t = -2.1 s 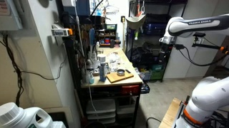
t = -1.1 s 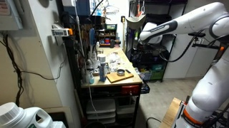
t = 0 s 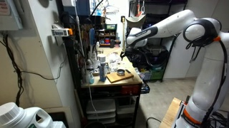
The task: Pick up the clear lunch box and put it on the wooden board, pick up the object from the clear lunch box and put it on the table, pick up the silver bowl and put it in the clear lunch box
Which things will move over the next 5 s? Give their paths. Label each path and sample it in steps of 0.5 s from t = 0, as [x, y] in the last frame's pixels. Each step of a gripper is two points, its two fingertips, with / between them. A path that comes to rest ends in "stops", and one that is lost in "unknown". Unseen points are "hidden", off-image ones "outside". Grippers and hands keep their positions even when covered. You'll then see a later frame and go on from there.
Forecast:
clear lunch box: [114, 66] [114, 66] [114, 66] [114, 66] [114, 66] [114, 66] [114, 66] [115, 67] [114, 72] [112, 74] [112, 76]
small grey object: [114, 67] [114, 67] [114, 67] [114, 67] [113, 67] [113, 67] [114, 67] [114, 68] [113, 73] [112, 75] [112, 76]
gripper: [130, 62]/[122, 61] [127, 64]/[119, 63] [124, 66]/[117, 64] [121, 68]/[117, 67] [119, 67]/[118, 67] [118, 63]/[117, 63] [117, 61]/[117, 61] [120, 65]/[120, 65] [118, 69]/[118, 69] [117, 72]/[117, 72] [118, 72]/[116, 72]

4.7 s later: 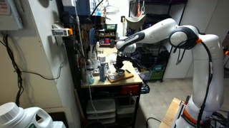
small grey object: [112, 76] [112, 76] [112, 76] [112, 76] [112, 76] [112, 76] [112, 76] [112, 69] [117, 60] [122, 63] [123, 64]
gripper: [117, 72]/[117, 72] [118, 70]/[114, 71] [117, 67]/[112, 68] [116, 71]/[112, 72] [115, 72]/[111, 74] [113, 73]/[110, 75] [112, 74]/[111, 74] [112, 68]/[111, 68] [117, 58]/[116, 58] [123, 60]/[122, 60] [124, 62]/[121, 62]

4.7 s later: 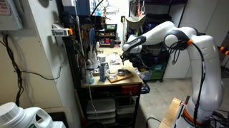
silver bowl: [121, 72] [121, 72] [121, 72] [121, 72] [121, 72] [121, 68] [118, 65] [115, 66] [114, 69] [113, 73] [113, 74]
gripper: [123, 62]/[122, 62] [124, 64]/[119, 63] [126, 67]/[120, 67] [127, 70]/[123, 71] [125, 71]/[124, 71] [124, 68]/[124, 68] [122, 62]/[122, 62] [117, 66]/[117, 66] [115, 70]/[115, 70] [116, 68]/[113, 69] [117, 63]/[110, 64]

